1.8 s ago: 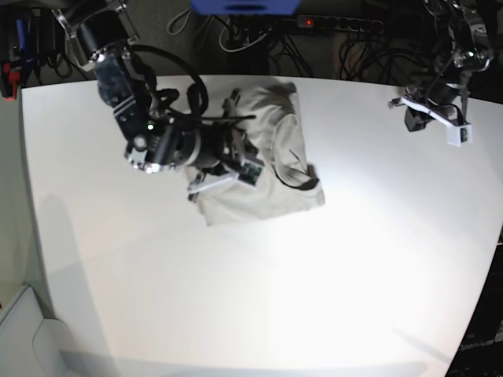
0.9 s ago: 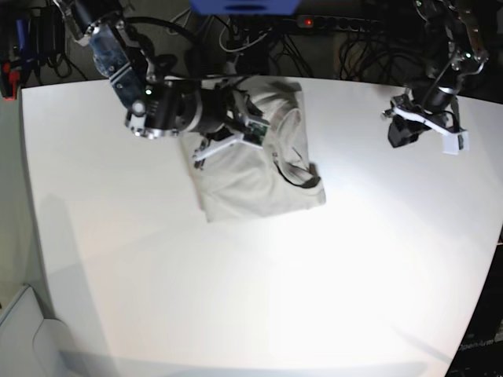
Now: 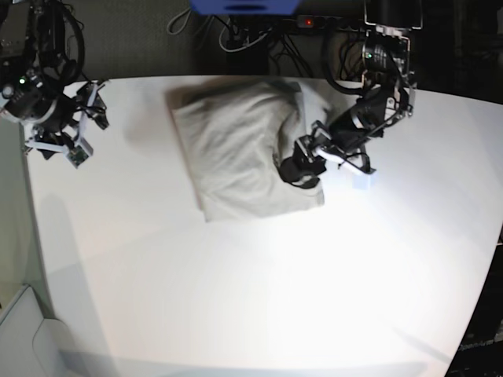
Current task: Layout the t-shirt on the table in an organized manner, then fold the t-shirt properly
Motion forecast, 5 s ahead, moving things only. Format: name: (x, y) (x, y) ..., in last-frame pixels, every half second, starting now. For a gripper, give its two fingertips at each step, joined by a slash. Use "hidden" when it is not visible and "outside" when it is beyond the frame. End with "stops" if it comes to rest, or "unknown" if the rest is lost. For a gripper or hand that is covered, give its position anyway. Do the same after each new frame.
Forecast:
light grey t-shirt: (247, 152) (214, 149) (212, 158) (196, 167) (195, 184) (193, 200) (192, 210) stops
robot's left gripper: (306, 166)/(285, 176) (263, 167)/(245, 164) (246, 193)/(244, 192) (218, 197)/(218, 195) (209, 212)/(210, 210) (176, 251)/(177, 249) (189, 235)/(190, 233) (189, 307)/(186, 275) (322, 248)/(306, 238) (352, 217)/(345, 214) (366, 207)/(359, 205)
robot's right gripper: (105, 127)/(81, 146) (85, 122)/(60, 138) (21, 129)/outside outside outside outside outside outside (59, 177)/(32, 181) (171, 189)/(170, 189) (183, 157)/(182, 158)

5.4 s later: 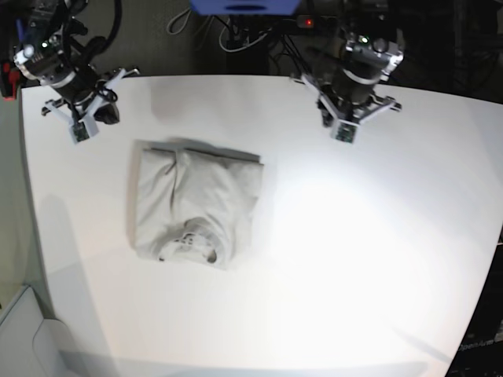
robot's left gripper: (332, 126)/(327, 125) (281, 46)/(281, 46) (277, 34)/(277, 34) (280, 32)/(280, 32) (279, 31)/(279, 31) outside outside outside outside (332, 5)/(332, 5) (343, 6)/(342, 6)
robot's right gripper: (119, 120)/(118, 121) (96, 56)/(95, 57) (111, 21)/(110, 21) (126, 16)/(125, 15) (125, 13)/(125, 12) (126, 10)/(126, 10) (126, 10)/(125, 10) (135, 10)/(135, 10) (135, 10)/(135, 10) (144, 14)/(143, 14) (149, 19)/(148, 19)

